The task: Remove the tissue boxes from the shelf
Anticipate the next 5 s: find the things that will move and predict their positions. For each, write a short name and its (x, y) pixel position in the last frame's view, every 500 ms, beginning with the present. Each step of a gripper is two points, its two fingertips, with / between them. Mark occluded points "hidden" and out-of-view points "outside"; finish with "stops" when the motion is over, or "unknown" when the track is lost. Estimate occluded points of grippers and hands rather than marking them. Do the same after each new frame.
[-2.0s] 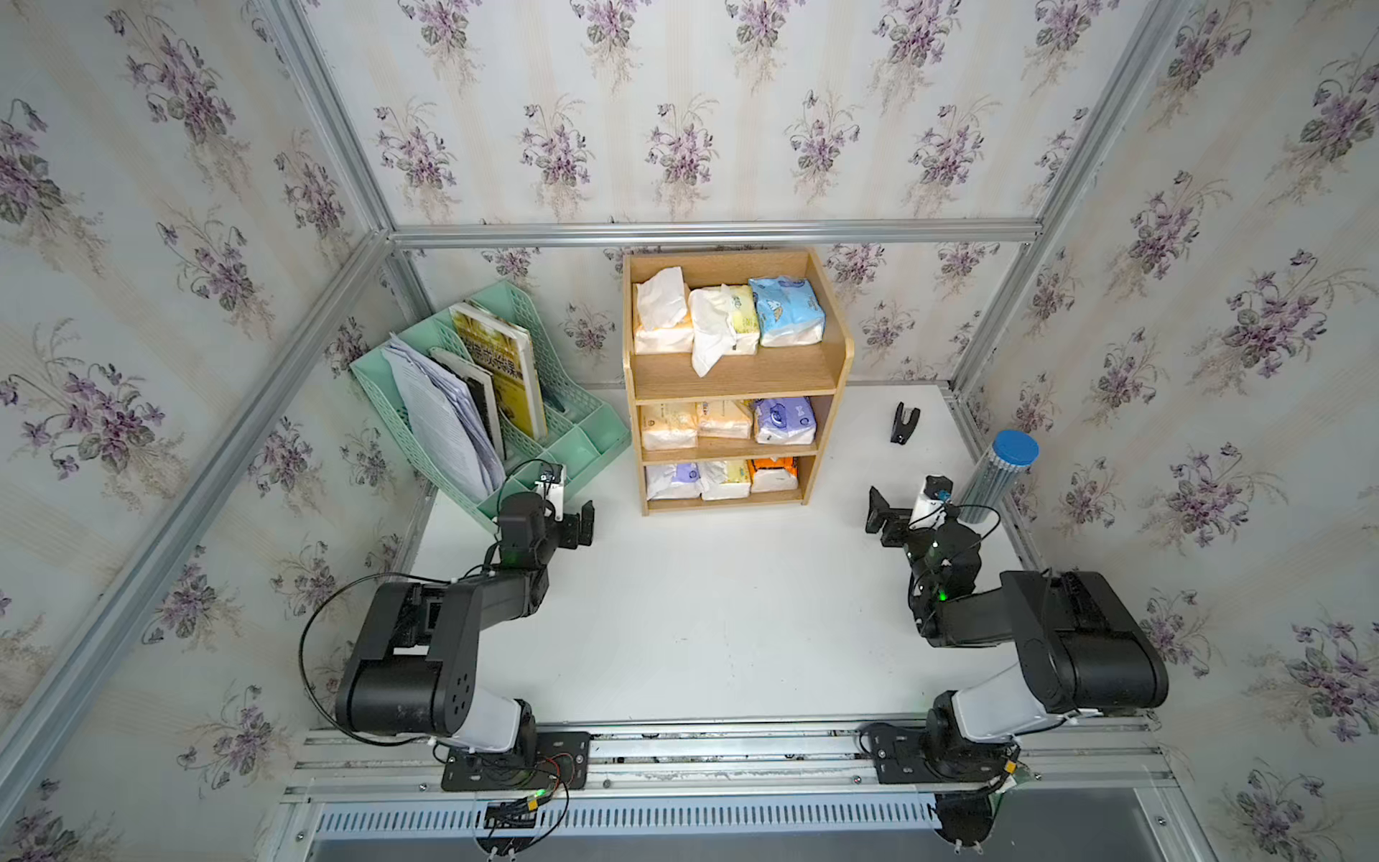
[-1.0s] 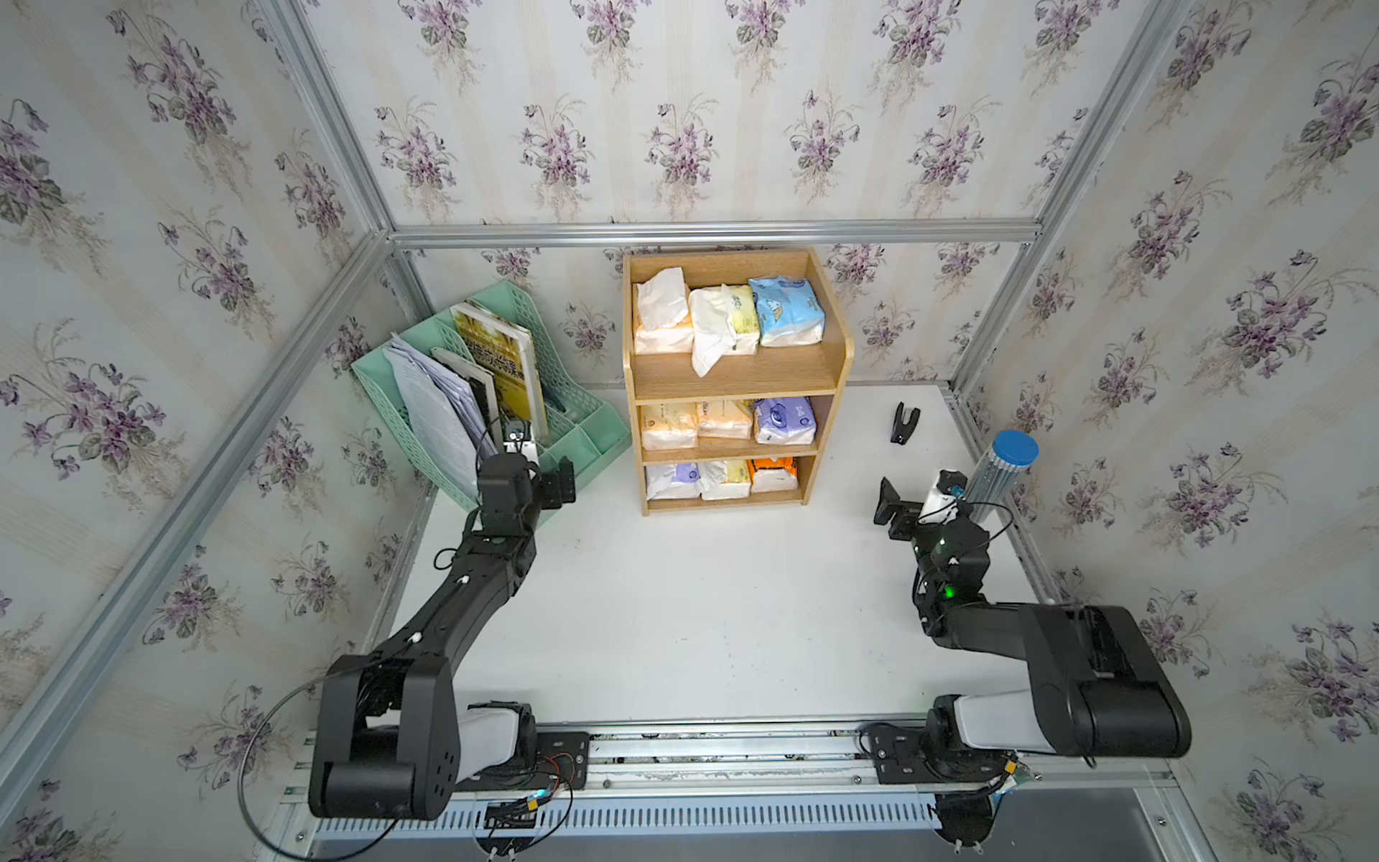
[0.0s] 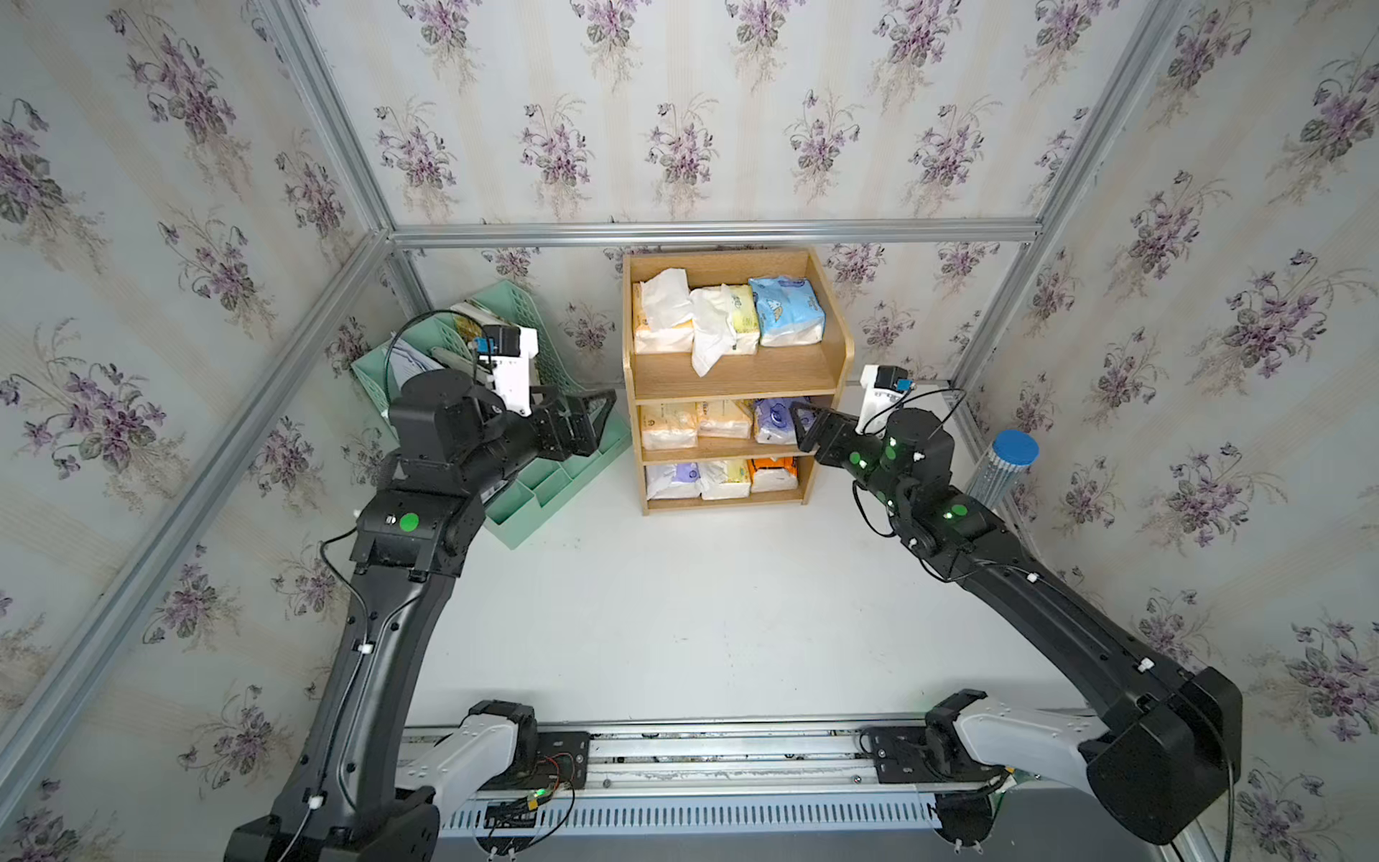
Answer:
yellow tissue pack with white tissue: (726, 319) (726, 319) (724, 320) (722, 321) (722, 317) (724, 315) (732, 342) (731, 436) (713, 584) (713, 614) (713, 614)
robot's left gripper: (557, 388)/(612, 393) (602, 363)/(653, 374) (605, 384)/(655, 399) (597, 392)/(648, 409) (594, 393)/(645, 411) (593, 393)/(644, 411) (583, 394)/(636, 411) (580, 426)/(636, 442) (589, 552)/(640, 559) (593, 584)/(644, 587) (610, 604)/(659, 609)
robot's right gripper: (792, 405)/(828, 414) (740, 346)/(774, 358) (728, 325)/(764, 340) (724, 317)/(757, 334) (734, 326)/(742, 330) (743, 316)/(748, 318) (764, 335)/(769, 337) (771, 429)/(775, 428) (739, 580)/(742, 578) (732, 597)/(756, 589) (743, 600)/(764, 596)

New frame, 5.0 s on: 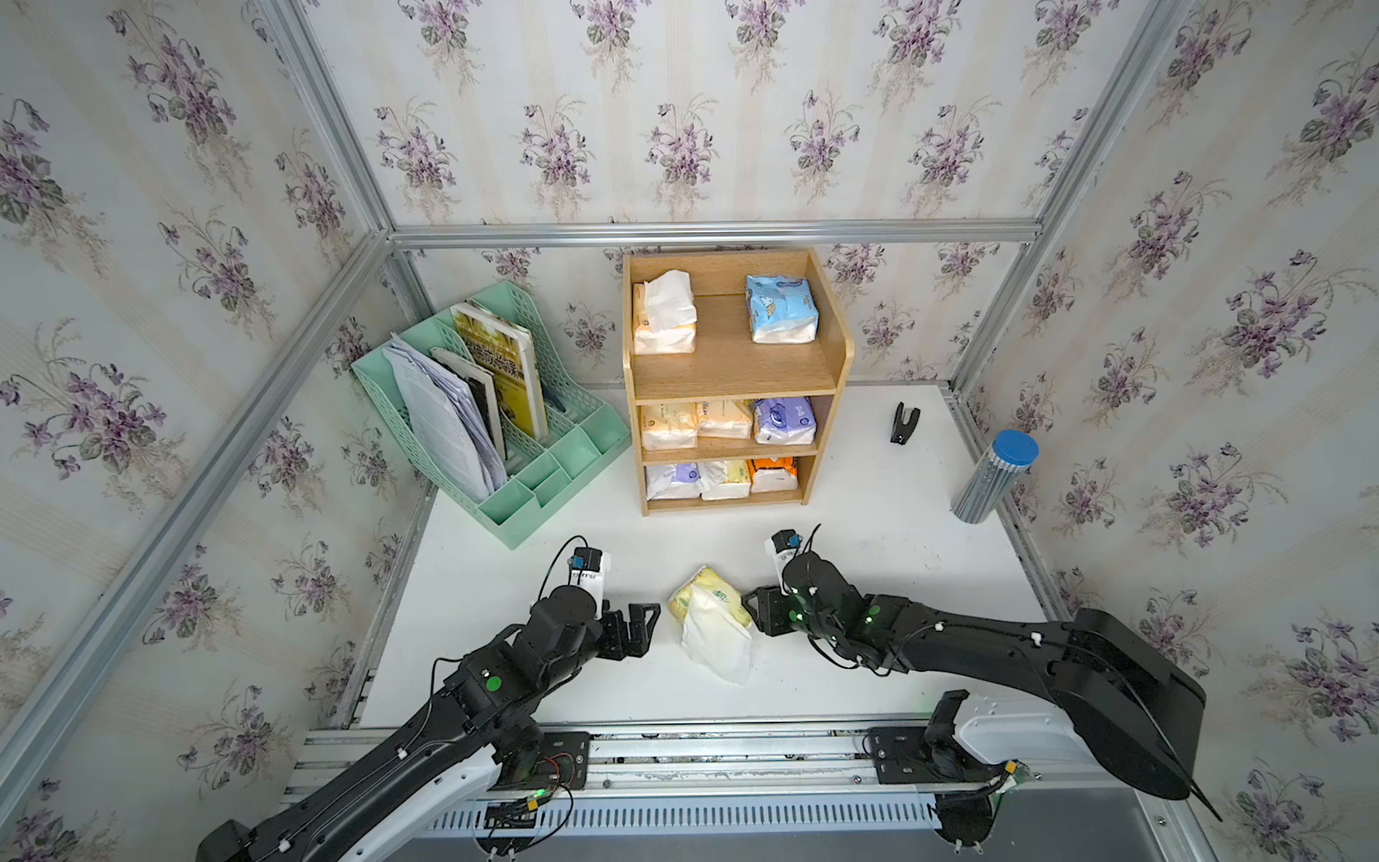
yellow tissue pack with white tissue: (713, 614) (687, 616) (685, 616) (668, 619) stops
orange tissue pack with white tissue: (664, 315) (664, 315) (664, 315) (664, 315) (664, 315) (664, 315) (664, 315) (663, 314) (662, 311) (667, 311) (695, 336)
robot's left gripper: (610, 604)/(659, 609) (611, 610)/(658, 613) (628, 612)/(675, 613) (621, 590)/(670, 588) (590, 553)/(646, 557) (582, 491)/(640, 492) (612, 497)/(663, 502) (619, 516)/(667, 520) (619, 519)/(666, 523) (612, 516)/(660, 519) (620, 503)/(664, 510)
robot's right gripper: (743, 600)/(764, 596) (706, 605)/(723, 603) (733, 620)/(747, 619) (696, 638)/(710, 635) (737, 550)/(758, 547) (708, 406)/(732, 404) (688, 313)/(716, 315) (672, 312)/(700, 316) (671, 313)/(681, 315) (682, 301)/(685, 302) (711, 321)/(715, 321)

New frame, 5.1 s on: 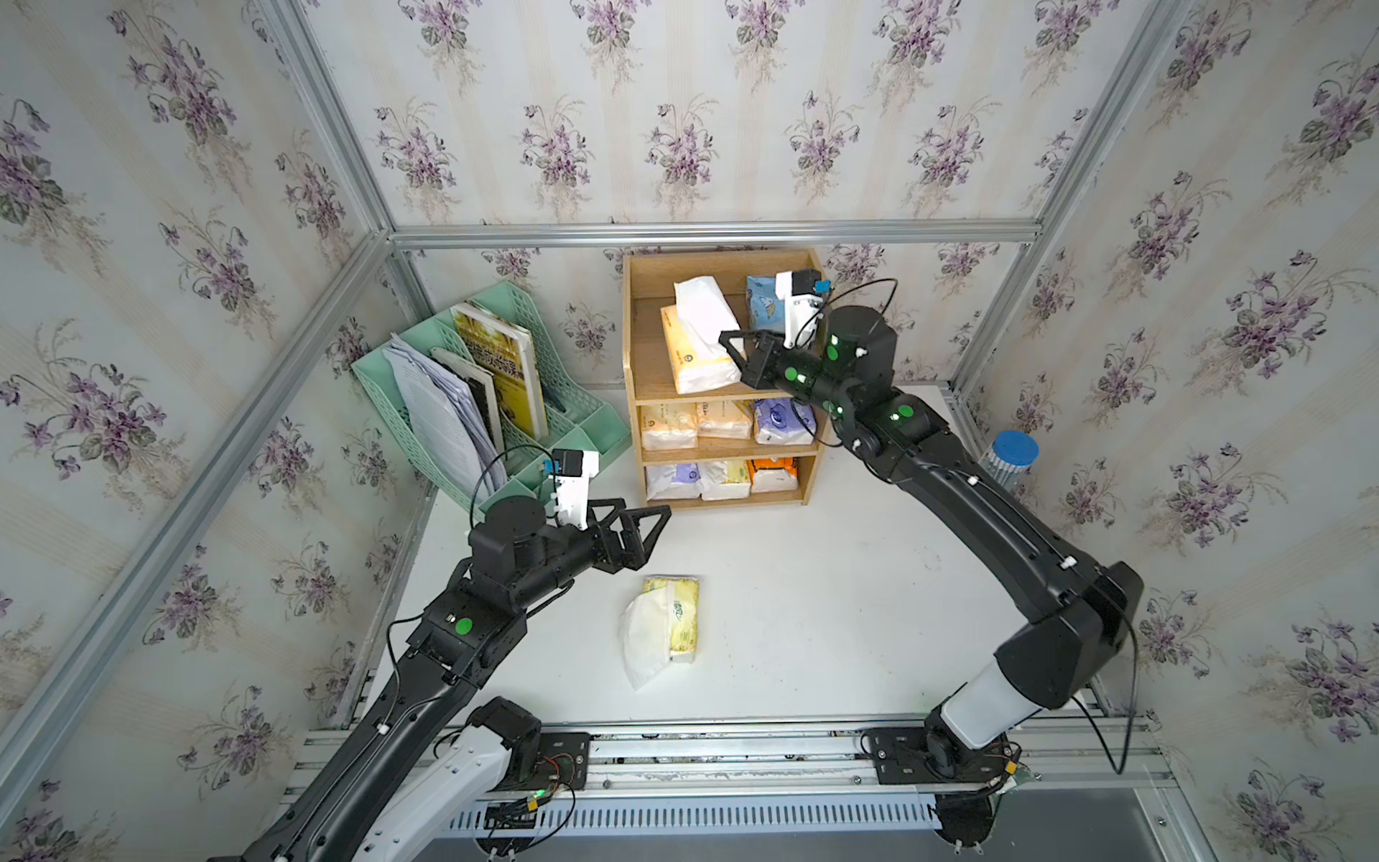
orange tissue pack with white tissue: (700, 340) (752, 450) (772, 563) (773, 601) (773, 610) (758, 613) (739, 616) stops
robot's left gripper: (625, 502)/(668, 510) (651, 523)/(696, 539) (640, 583)/(686, 597) (625, 593)/(674, 600) (606, 587)/(658, 590) (590, 575)/(646, 576) (596, 535)/(649, 538) (629, 506)/(680, 515) (640, 519)/(687, 530) (639, 527)/(685, 539) (633, 540)/(680, 551)
robot's right gripper: (722, 336)/(726, 336) (773, 450)/(776, 450) (796, 563)/(799, 563) (786, 596)/(794, 596) (784, 586)/(810, 587) (750, 615)/(768, 616) (757, 539)/(788, 541) (756, 353)/(792, 364) (768, 317)/(804, 335) (758, 312)/(792, 329) (760, 321)/(767, 324)

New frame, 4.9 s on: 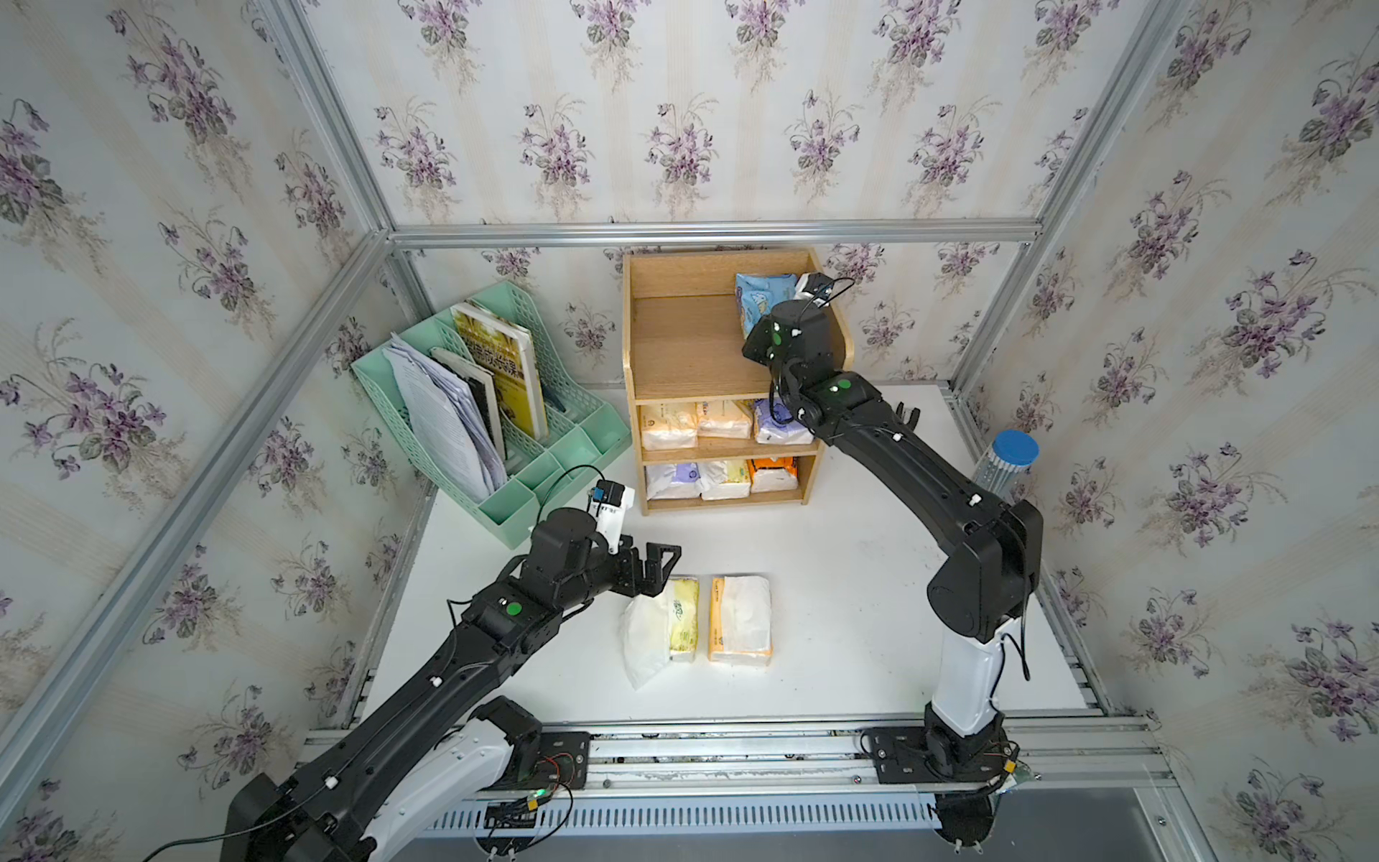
blue tissue pack: (771, 306) (741, 325) (752, 364) (769, 420) (787, 527) (825, 565) (821, 573) (821, 578) (823, 604) (815, 612) (799, 616)
robot's left gripper: (633, 540)/(680, 552) (636, 534)/(682, 542) (654, 524)/(700, 535) (649, 517)/(696, 532) (638, 523)/(687, 536) (639, 530)/(689, 543) (633, 531)/(684, 541) (613, 539)/(667, 547) (626, 542)/(679, 550) (624, 542)/(677, 550) (603, 524)/(659, 528)
robot's right gripper: (761, 319)/(774, 324) (763, 335)/(765, 336) (780, 370)/(782, 370) (800, 434)/(802, 433) (819, 534)/(821, 534) (850, 576)/(853, 576) (832, 528)/(882, 541) (817, 534)/(854, 543) (818, 581)/(851, 591) (831, 599)/(847, 604) (814, 585)/(840, 595)

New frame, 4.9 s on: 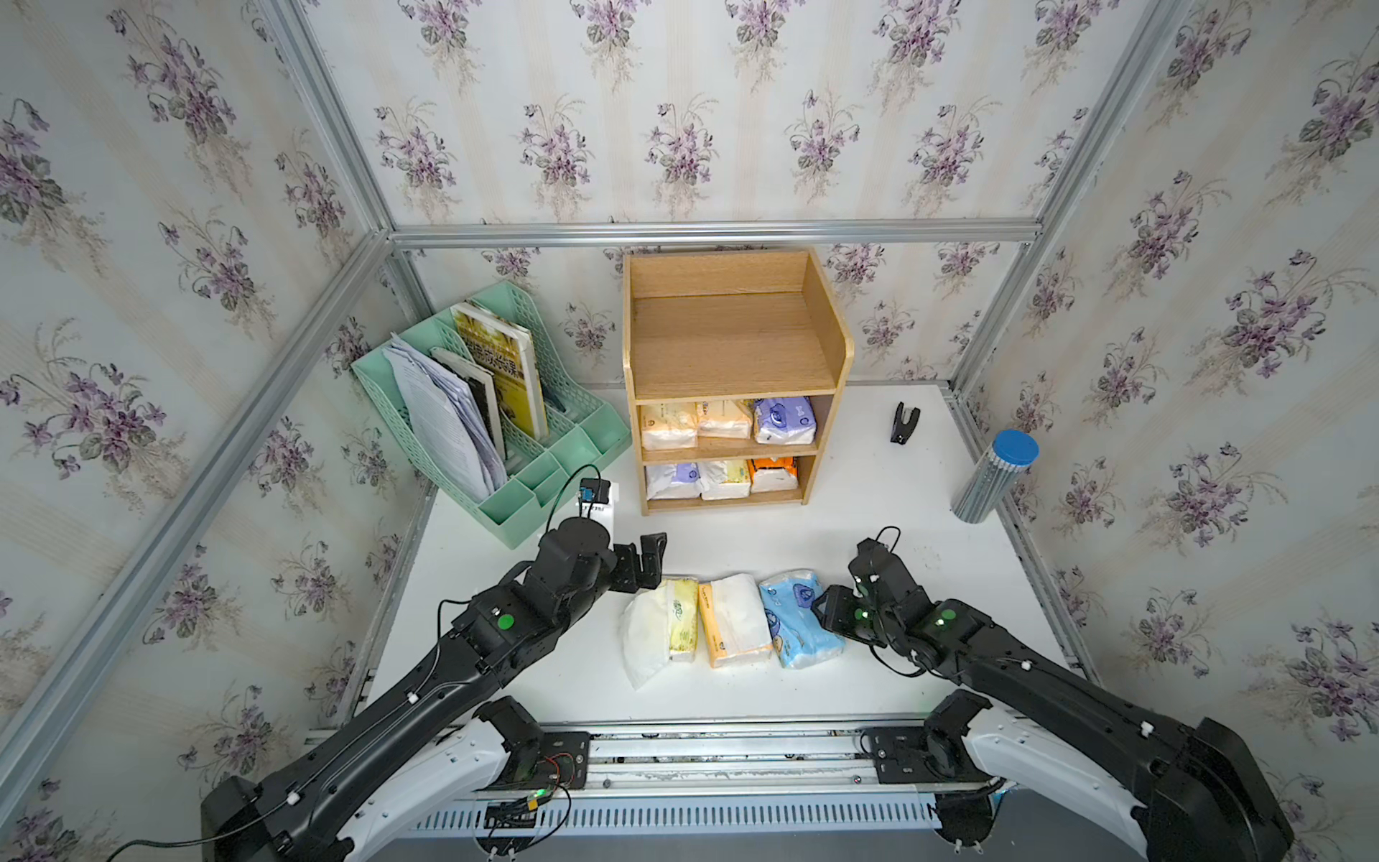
pale orange tissue pack: (670, 422) (670, 422) (670, 422) (670, 422) (670, 422) (669, 421) (669, 427) (672, 440) (689, 486) (706, 537) (700, 548)
robot's left gripper: (608, 532)/(664, 537) (595, 496)/(649, 496) (598, 474)/(648, 475) (601, 488)/(648, 486) (606, 494)/(650, 492) (600, 501)/(645, 502) (592, 509)/(639, 509) (593, 516)/(638, 514) (602, 540)/(646, 537) (590, 543)/(636, 539) (586, 548)/(634, 546)
robot's right gripper: (814, 605)/(835, 613) (781, 511)/(800, 519) (717, 455)/(733, 461) (696, 441)/(714, 448) (683, 431)/(702, 439) (676, 429)/(692, 435) (682, 437)/(684, 437) (691, 466)/(693, 466) (711, 527)/(713, 527) (706, 540)/(707, 540) (716, 571)/(719, 571)

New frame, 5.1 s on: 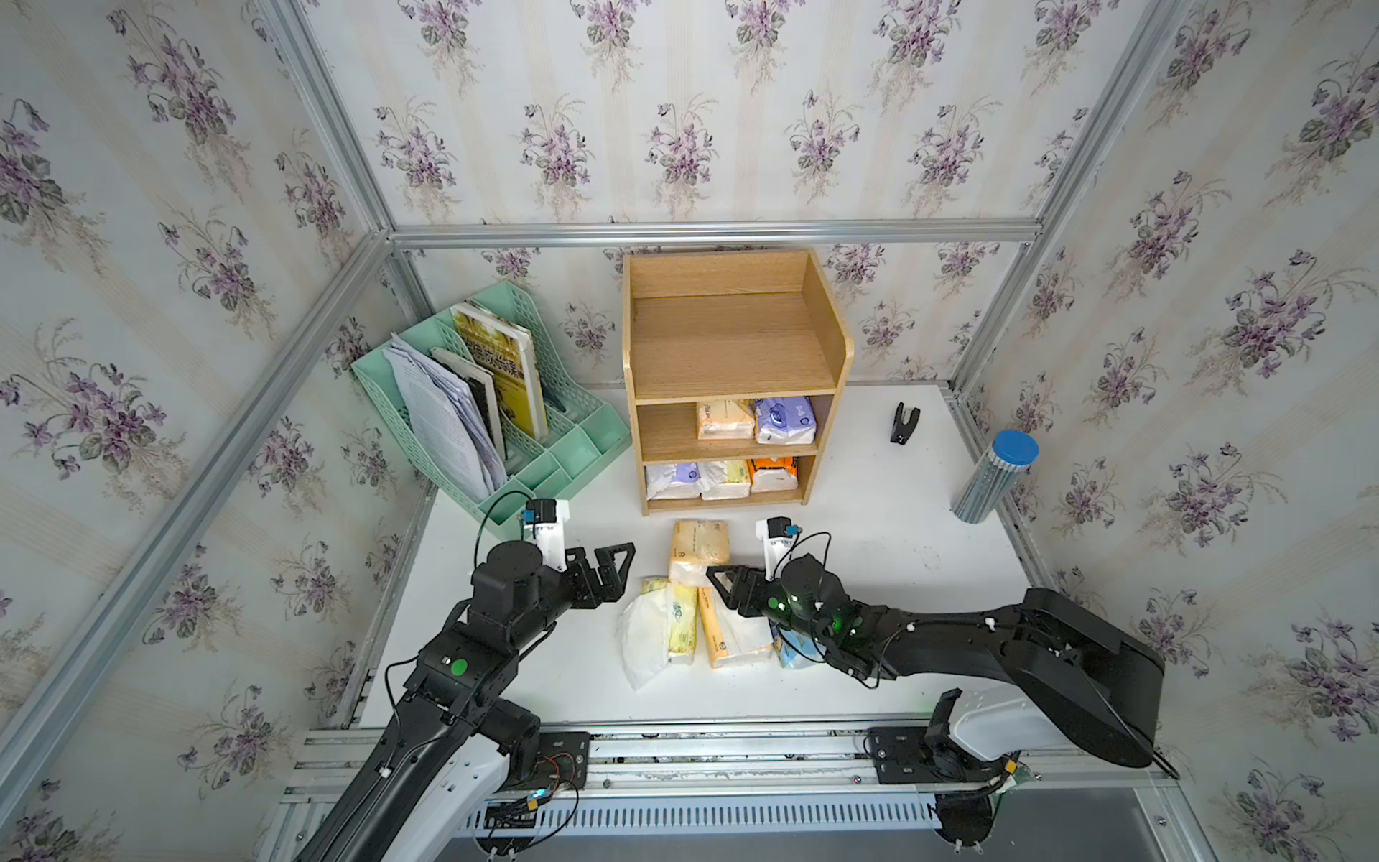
yellow tissue pack with white tissue: (666, 621) (666, 621) (663, 627) (660, 632) (655, 644) stops
pale orange tissue pack: (700, 552) (700, 552) (674, 549) (661, 549) (661, 559) stops
robot's left gripper: (585, 550)/(633, 548) (588, 552)/(636, 549) (583, 551)/(632, 549) (583, 557)/(633, 554) (580, 559)/(630, 556) (584, 557)/(634, 552) (606, 527)/(654, 524) (615, 512)/(663, 513) (613, 526)/(661, 529) stops
robot's right gripper: (709, 570)/(728, 571) (719, 542)/(740, 544) (674, 551)/(693, 552) (670, 550)/(686, 550) (673, 578)/(687, 576) (674, 537)/(704, 533) (740, 459)/(764, 471) (730, 426)/(753, 442) (725, 422)/(748, 440) (731, 430)/(740, 436) (725, 450)/(727, 452)

